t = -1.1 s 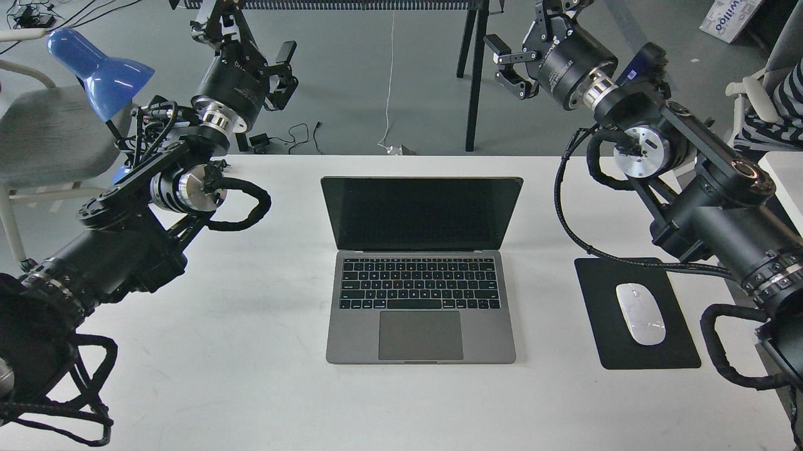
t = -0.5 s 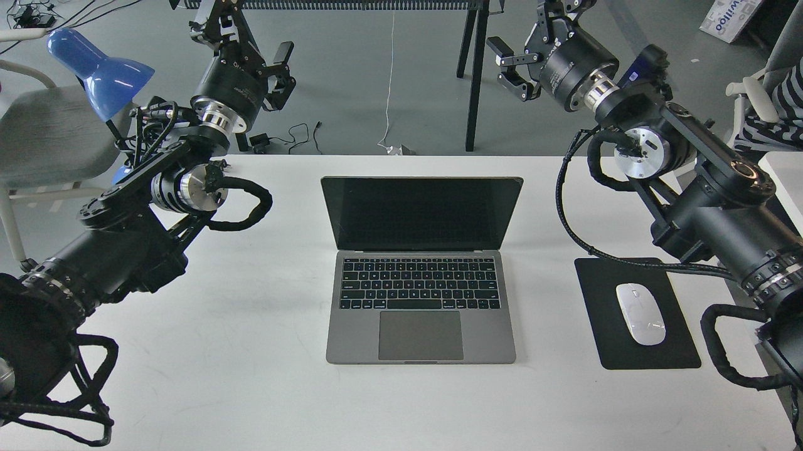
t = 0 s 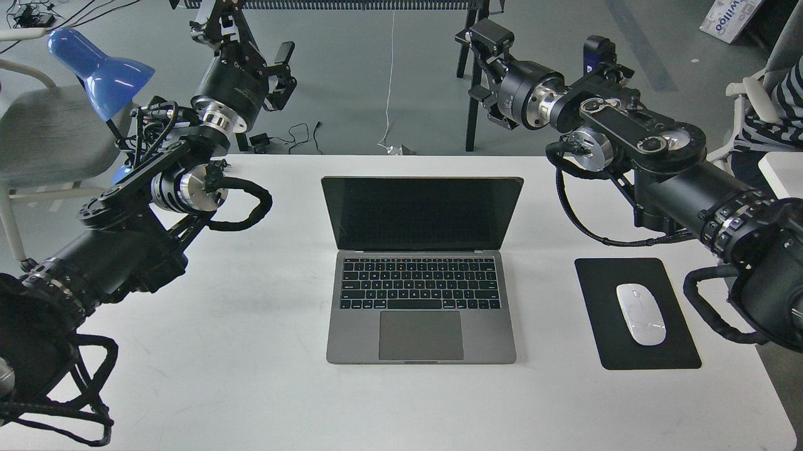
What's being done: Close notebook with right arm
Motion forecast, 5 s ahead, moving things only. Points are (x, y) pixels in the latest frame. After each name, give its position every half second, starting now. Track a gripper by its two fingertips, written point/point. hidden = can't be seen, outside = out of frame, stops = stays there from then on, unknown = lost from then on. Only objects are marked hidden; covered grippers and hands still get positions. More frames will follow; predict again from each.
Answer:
gray laptop: (422, 271) (422, 271) (422, 273) (422, 287) (421, 305) stops
robot's right gripper: (459, 36)/(471, 87) (439, 94)/(467, 130) (414, 123)/(444, 156) (423, 160)/(455, 190) (410, 232)/(445, 258) (421, 299)/(458, 321) (426, 316)/(463, 337) (406, 197)/(437, 228) outside/(502, 39) outside/(505, 63) outside/(504, 50)

